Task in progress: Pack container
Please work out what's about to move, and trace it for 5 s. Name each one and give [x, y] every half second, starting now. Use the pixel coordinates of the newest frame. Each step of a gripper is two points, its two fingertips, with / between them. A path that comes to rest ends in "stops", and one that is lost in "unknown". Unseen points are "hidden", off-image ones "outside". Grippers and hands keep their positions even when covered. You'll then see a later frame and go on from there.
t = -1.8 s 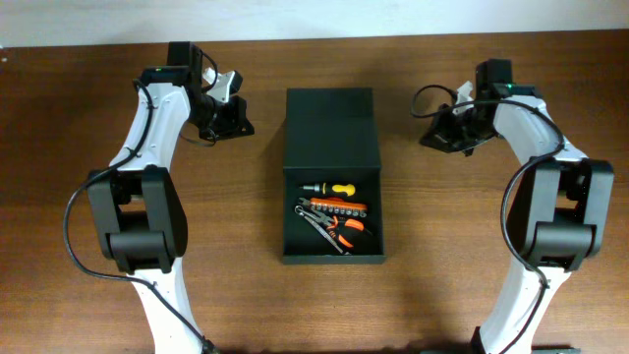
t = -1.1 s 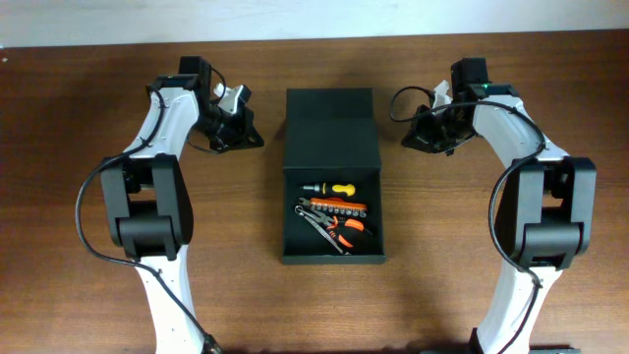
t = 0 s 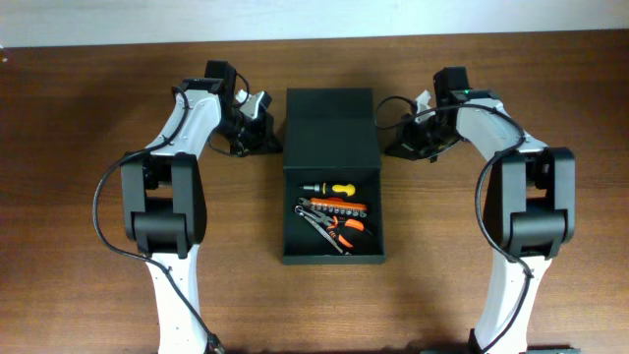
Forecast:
dark green box with hinged lid: [332, 177] [332, 177] [332, 177] [332, 174] [332, 170] [334, 166] [335, 161] [336, 166] [334, 186] [333, 206] [332, 214]
robot's left gripper: [277, 151]/[277, 151] [279, 154]/[279, 154] [281, 151]/[281, 151] [282, 148]/[282, 148] [289, 139]/[289, 139] [297, 124]/[297, 124] [291, 117]/[291, 117] [293, 117]/[293, 117] [294, 143]/[294, 143] [289, 139]/[289, 139] [188, 140]/[188, 140]
robot's right gripper: [386, 152]/[386, 152] [380, 153]/[380, 153] [377, 149]/[377, 149] [375, 144]/[375, 144] [374, 137]/[374, 137] [376, 117]/[376, 117] [372, 116]/[372, 116] [375, 107]/[375, 107] [378, 125]/[378, 125] [379, 130]/[379, 130] [430, 126]/[430, 126]

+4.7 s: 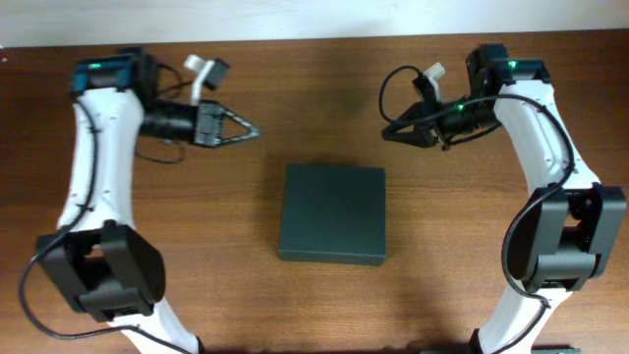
robot's left gripper: [257, 132]/[257, 132] [155, 140]/[155, 140] [138, 156]/[138, 156] [195, 252]/[195, 252] [205, 261]/[205, 261] [218, 266]/[218, 266] [192, 245]/[235, 254] stops
robot's right gripper: [387, 135]/[387, 135] [473, 117]/[473, 117] [509, 177]/[509, 177] [511, 265]/[511, 265] [487, 268]/[488, 268] [485, 251]/[485, 251] [459, 235]/[514, 234] [459, 235]/[514, 234] [459, 235]/[514, 234] [461, 242]/[516, 240] [456, 250]/[509, 250]

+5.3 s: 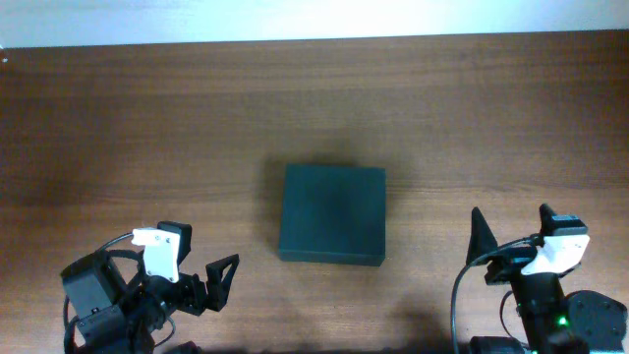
robot's left gripper: [190, 244]/[238, 254] [190, 244]/[238, 254] [190, 244]/[238, 254] [190, 244]/[238, 254] [190, 244]/[238, 254] [190, 244]/[238, 254] [190, 244]/[238, 254] [190, 244]/[238, 255] [231, 194]/[276, 236] [239, 213]/[282, 255] [228, 212]/[275, 249]
robot's right gripper: [476, 209]/[537, 205] [454, 207]/[510, 200] [444, 217]/[498, 208] [440, 223]/[492, 214] stops

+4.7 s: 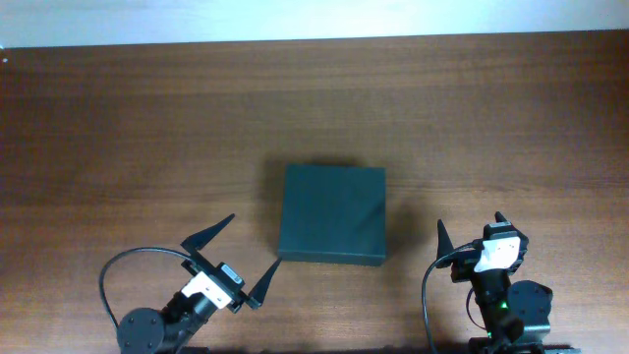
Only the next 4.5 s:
robot's left gripper: [237, 214]/[281, 255] [227, 216]/[272, 252] [207, 218]/[257, 241] [175, 229]/[226, 228] [151, 234]/[204, 224] [164, 228]/[217, 227] stops

